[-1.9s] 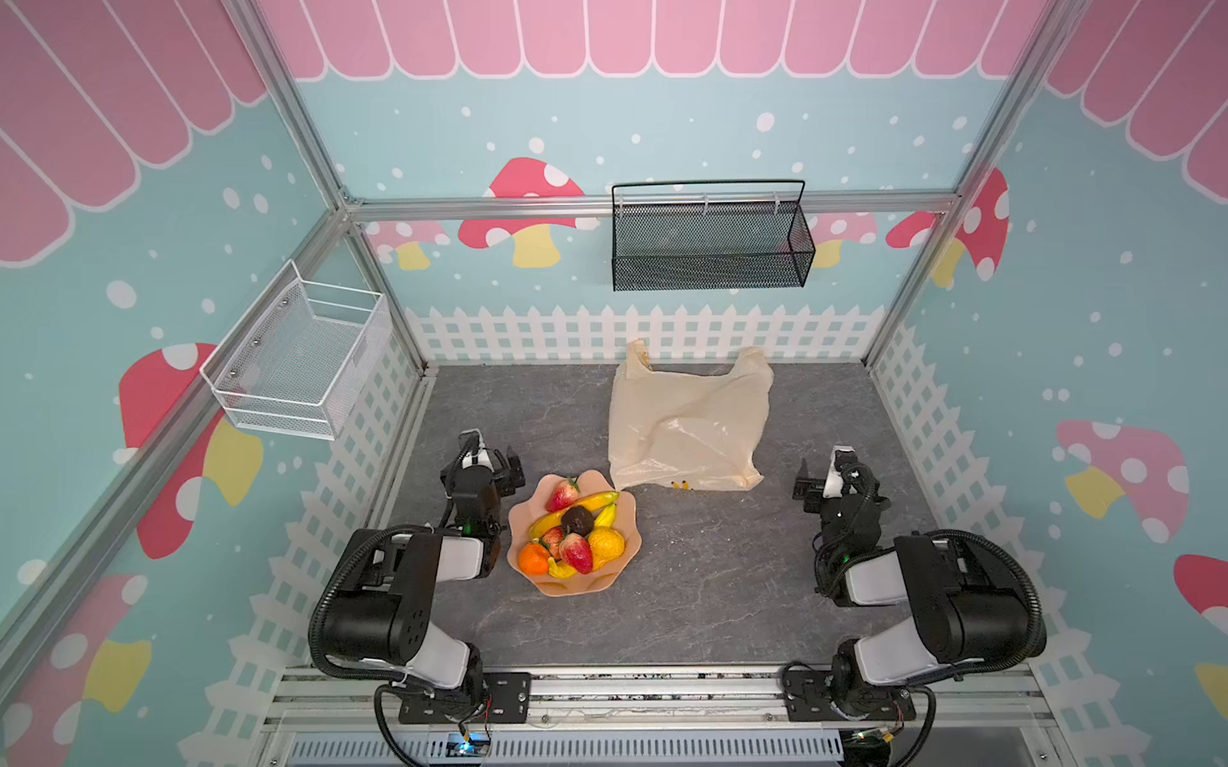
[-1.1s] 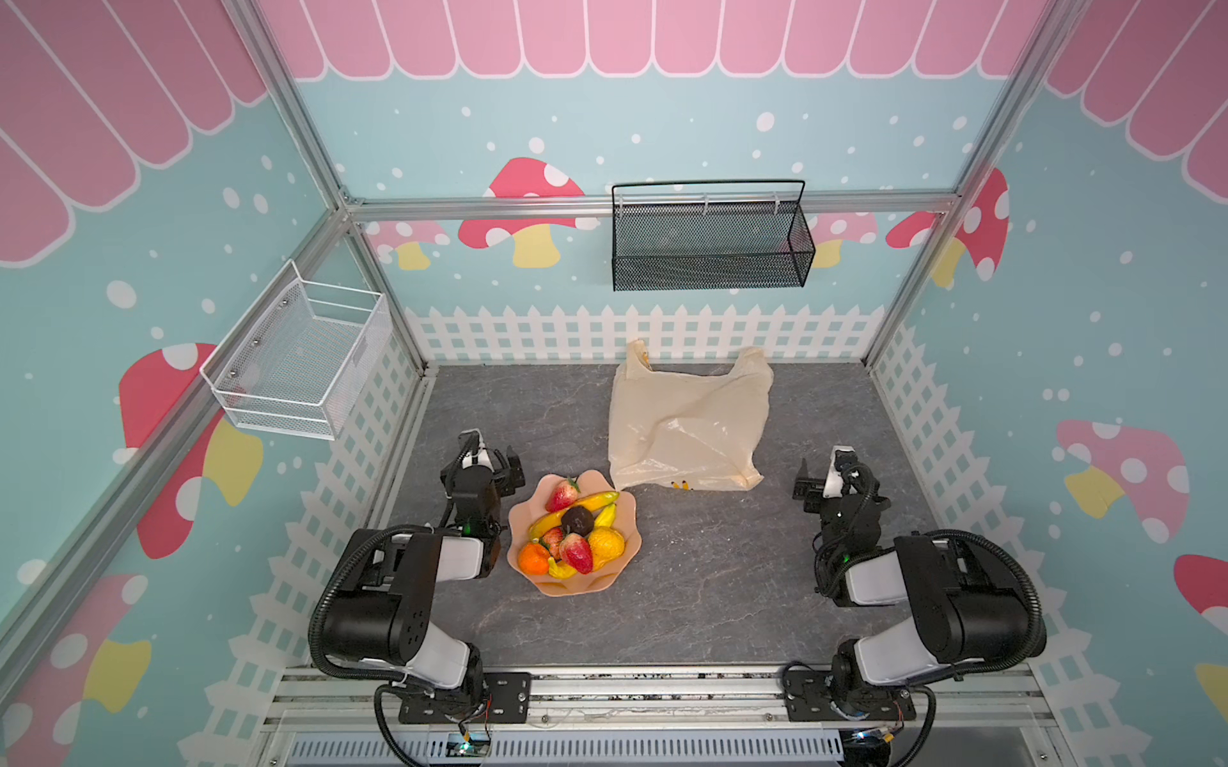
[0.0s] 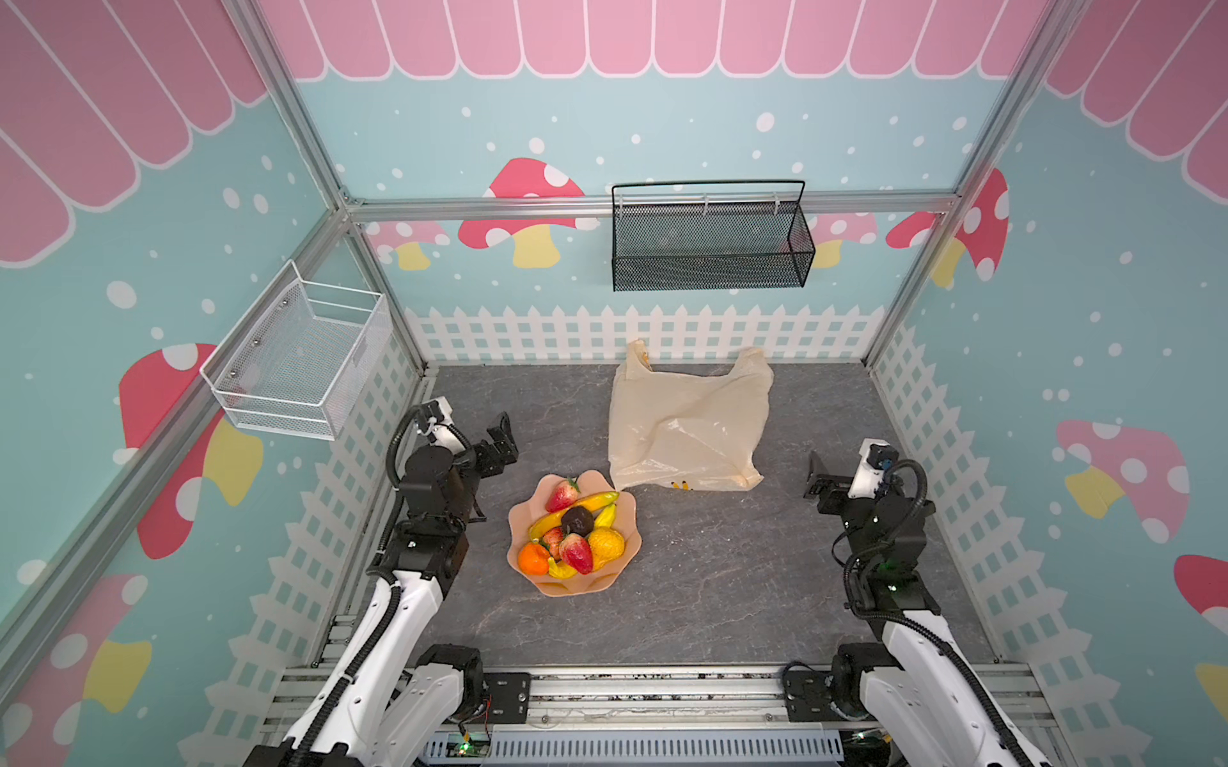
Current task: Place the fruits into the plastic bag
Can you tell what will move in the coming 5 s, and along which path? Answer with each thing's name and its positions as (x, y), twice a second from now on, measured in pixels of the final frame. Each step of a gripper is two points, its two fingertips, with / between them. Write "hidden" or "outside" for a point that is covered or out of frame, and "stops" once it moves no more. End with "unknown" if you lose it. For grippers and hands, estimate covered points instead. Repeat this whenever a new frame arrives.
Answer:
beige plastic bag: (689, 426) (689, 426) (689, 426) (701, 422) (735, 407) (735, 438) (716, 464) (700, 485) (689, 492) stops
robot's left gripper: (456, 429)/(505, 416) (559, 460)/(603, 456) (592, 479)/(633, 469) (615, 475)/(653, 464) (663, 459)/(696, 447) (681, 445)/(708, 431) (650, 407)/(677, 376) (663, 357)/(695, 335) (682, 372)/(713, 356) (694, 367)/(720, 349) (700, 374)/(726, 358)
robot's right gripper: (812, 452)/(865, 457) (757, 430)/(794, 435) (747, 425)/(772, 435) (757, 427)/(759, 428) (785, 386)/(787, 386) (762, 419)/(764, 418) (731, 456)/(733, 454) (710, 465)/(712, 463) stops

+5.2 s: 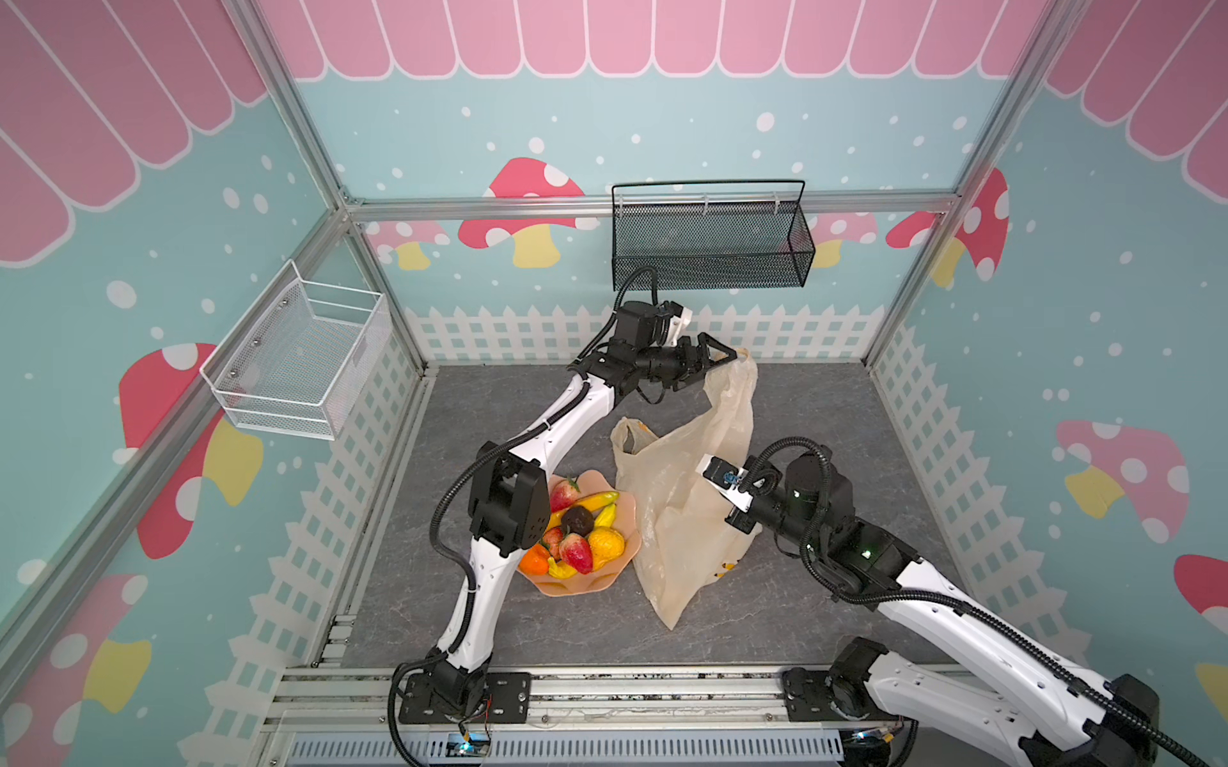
beige plastic bag: (689, 497) (691, 498) (696, 486) (720, 422) (743, 376) (762, 425) (770, 481) (771, 536) (771, 550) stops
robot's left gripper: (710, 372)/(734, 356) (708, 400)/(727, 383) (727, 402)/(738, 388) (739, 362)/(739, 361) (730, 294)/(731, 293) (697, 443)/(697, 443) (694, 562)/(695, 562) (634, 571)/(670, 600) (559, 529)/(601, 527) (551, 506)/(596, 503) (536, 499)/(581, 497)
robot's right gripper: (703, 470)/(704, 468) (705, 469)/(707, 467) (705, 469)/(706, 467) (707, 466)/(709, 464) (775, 405)/(777, 404) (809, 439)/(840, 437) (794, 452)/(839, 452) (748, 453)/(788, 454) (670, 527)/(707, 522) (667, 556)/(703, 547) (676, 555)/(712, 550)

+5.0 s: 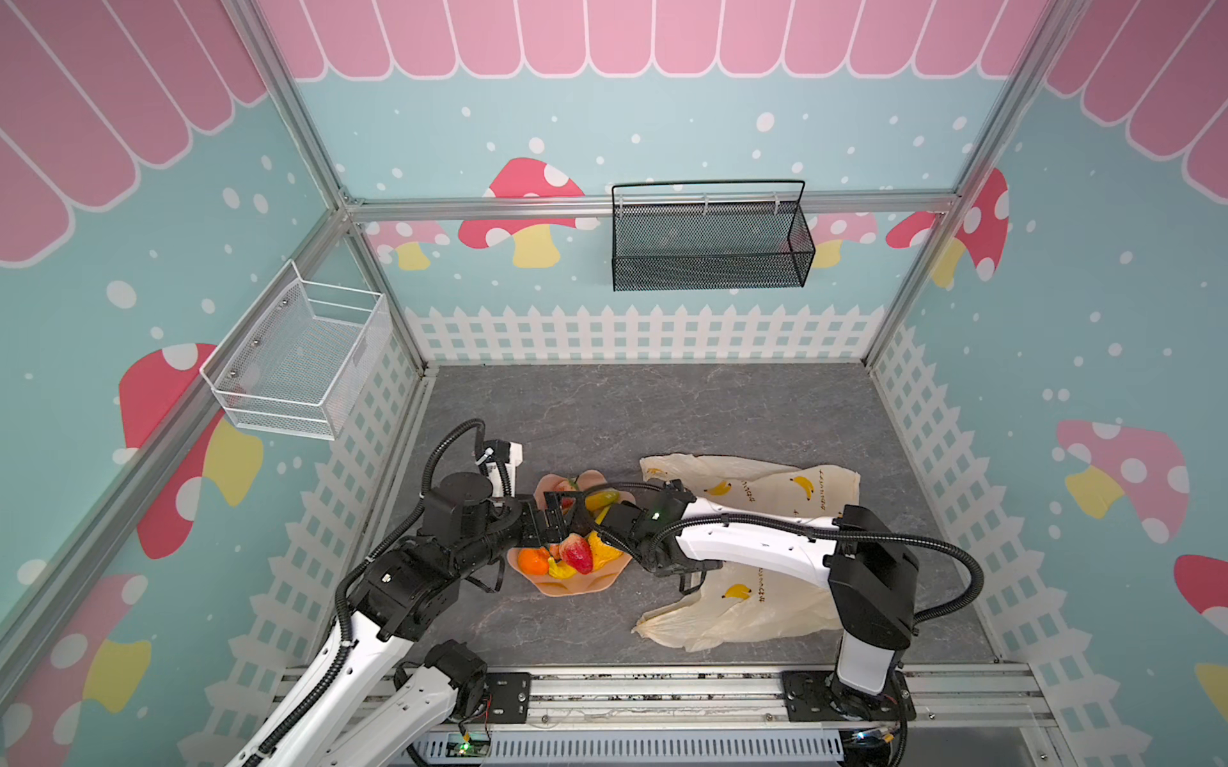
beige plastic bag: (771, 550) (771, 550) (774, 547) (755, 535) (714, 518) stops
robot's left gripper: (536, 499)/(581, 497) (529, 489)/(575, 489) (526, 489)/(573, 489) (522, 494)/(569, 490) (539, 493)/(583, 487) (572, 500)/(613, 501) (595, 494)/(638, 510) (591, 467)/(638, 480) (558, 461)/(606, 464) (536, 511)/(585, 511) (539, 501)/(584, 499)
robot's right gripper: (676, 555)/(712, 550) (691, 560)/(724, 555) (718, 553)/(731, 552) (714, 511)/(716, 511) (734, 483)/(736, 483) (725, 489)/(728, 489) (735, 497)/(738, 497) (737, 490)/(739, 491) (733, 482)/(734, 484) stops

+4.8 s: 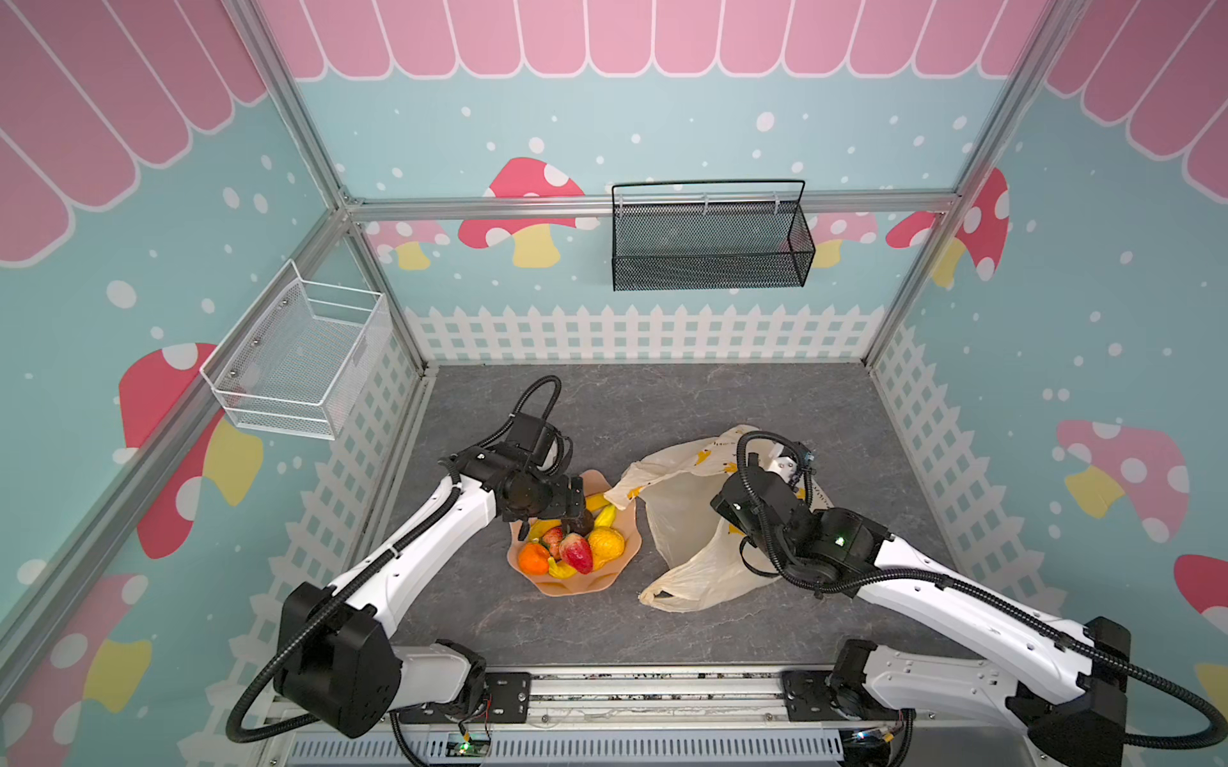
red apple: hidden (562, 497) (562, 497) (562, 497) (562, 498) (566, 480) (572, 461) (604, 504) (638, 557) hidden hidden
robot's left gripper: (536, 509)/(583, 506) (543, 494)/(586, 494) (550, 488)/(587, 488) (552, 490)/(582, 490) (559, 490)/(578, 490) (553, 469)/(572, 469) (568, 455)/(586, 459) (611, 493)/(625, 503) (641, 556)/(654, 568) (663, 572)/(675, 583) (695, 557)/(707, 565)

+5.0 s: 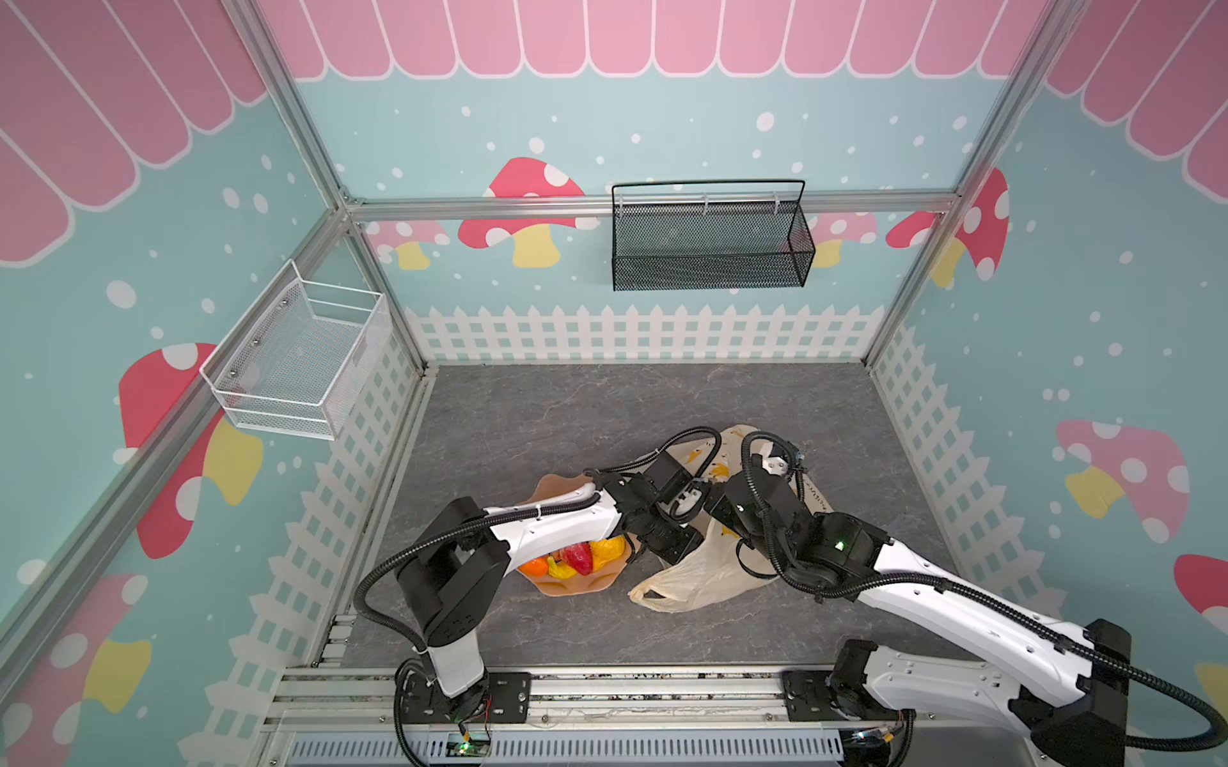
robot's left gripper: (693, 558)/(706, 566) (720, 544)/(733, 547) (740, 545)/(750, 544) (737, 556)/(747, 554) (720, 567)/(743, 564) (705, 532)/(731, 532) (670, 529)/(700, 533) (604, 494)/(639, 494) (562, 506)/(600, 510) (559, 512)/(597, 515) (562, 516)/(597, 515)

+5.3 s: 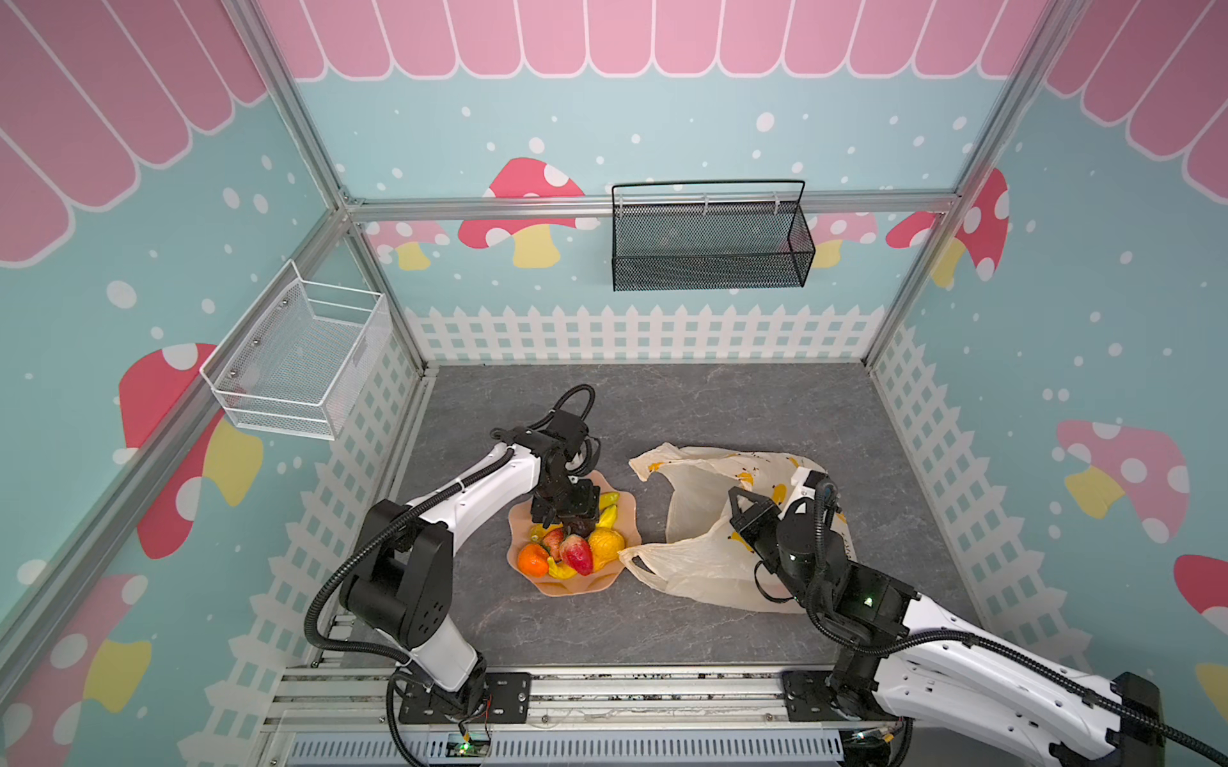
dark brown round fruit: (578, 520) (578, 520) (578, 522) (578, 509) (578, 487) (610, 500) (635, 533) (652, 546) hidden hidden hidden
robot's left gripper: (561, 521)/(597, 520) (564, 523)/(593, 521) (567, 523)/(590, 521) (568, 505)/(590, 504) (567, 483)/(589, 483) (598, 492)/(617, 500) (626, 525)/(641, 538) (647, 545)/(662, 558) (681, 544)/(696, 555) (714, 547)/(729, 553) (730, 557)/(752, 563)

